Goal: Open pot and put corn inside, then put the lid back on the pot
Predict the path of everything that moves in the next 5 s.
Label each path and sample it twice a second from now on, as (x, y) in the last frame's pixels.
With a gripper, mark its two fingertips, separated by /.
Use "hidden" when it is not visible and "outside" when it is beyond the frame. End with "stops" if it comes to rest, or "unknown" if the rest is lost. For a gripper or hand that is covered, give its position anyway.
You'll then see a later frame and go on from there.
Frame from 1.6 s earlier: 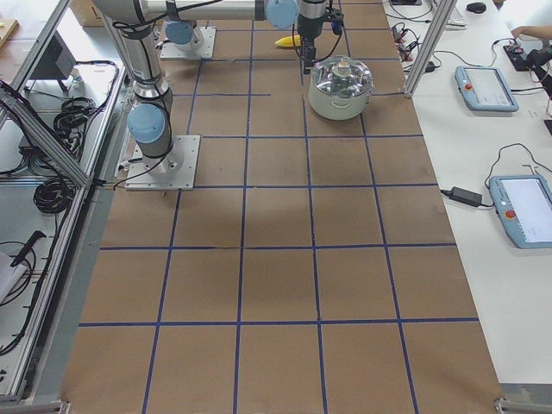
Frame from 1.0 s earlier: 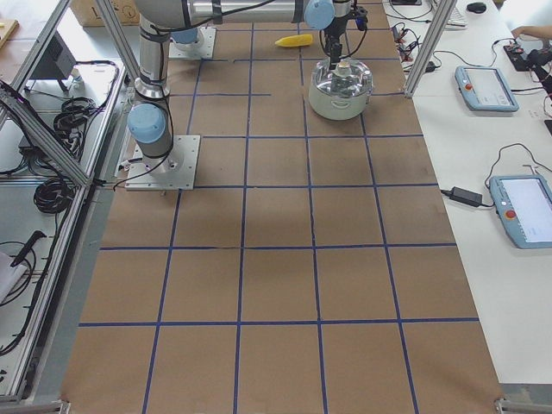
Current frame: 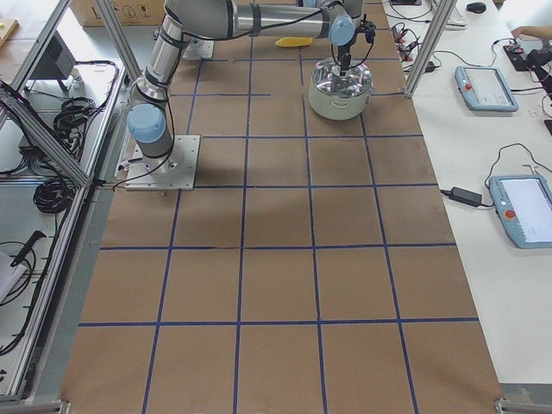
glass pot lid: (342, 76) (342, 74) (343, 71) (346, 84) (351, 116) (350, 140) (345, 149) (343, 150) (342, 150) (343, 150) (347, 138)
yellow corn cob: (294, 41) (294, 41) (294, 41) (296, 38) (301, 34) (310, 27) (323, 25) (330, 42) (337, 58) hidden hidden
robot's left gripper: (302, 23)/(305, 33) (298, 27)/(301, 37) (296, 31)/(299, 41) (299, 35)/(302, 45) (304, 35)/(306, 39) (317, 23)/(318, 26) (334, 25)/(336, 29) (349, 44)/(350, 48) (348, 58)/(350, 62) (344, 63)/(347, 70) (345, 52)/(349, 68)
robot's right gripper: (340, 62)/(342, 76) (340, 64)/(342, 75) (343, 62)/(344, 70) (345, 63)/(348, 71) (358, 106)/(362, 115) (348, 131)/(353, 142) (344, 139)/(348, 149) (341, 140)/(345, 150) (342, 139)/(346, 149) (343, 138)/(347, 149) (348, 133)/(352, 143)

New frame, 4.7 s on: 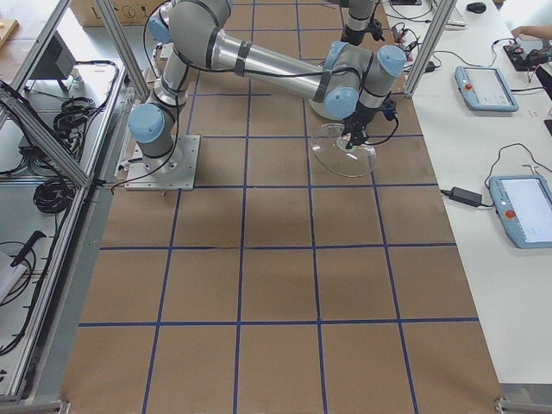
glass pot lid: (343, 149) (349, 129) (355, 109) (356, 94) (351, 87) (346, 80) (343, 76) stops
robot's left gripper: (344, 59)/(349, 71) (345, 45)/(348, 61) (343, 23)/(342, 37) outside/(318, 11) outside/(307, 1) outside/(302, 4) outside/(299, 7) outside/(301, 5) stops
robot's right gripper: (344, 138)/(348, 148) (353, 122)/(358, 132) (355, 97)/(360, 107) (356, 78)/(360, 87) (353, 68)/(355, 76) (347, 67)/(347, 75) (343, 63)/(343, 71) stops

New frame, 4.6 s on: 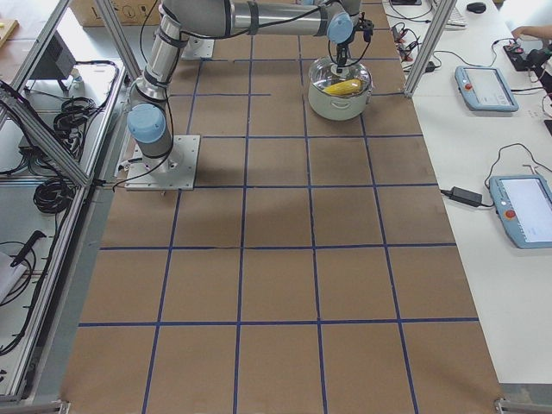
robot's right gripper: (338, 65)/(339, 72) (340, 64)/(340, 72) (340, 64)/(340, 72) (340, 64)/(340, 72) (341, 64)/(341, 72) (341, 64)/(342, 72) (342, 63)/(343, 72) (344, 60)/(344, 72) (350, 62)/(352, 76) (330, 64)/(335, 80) (301, 58)/(307, 75)

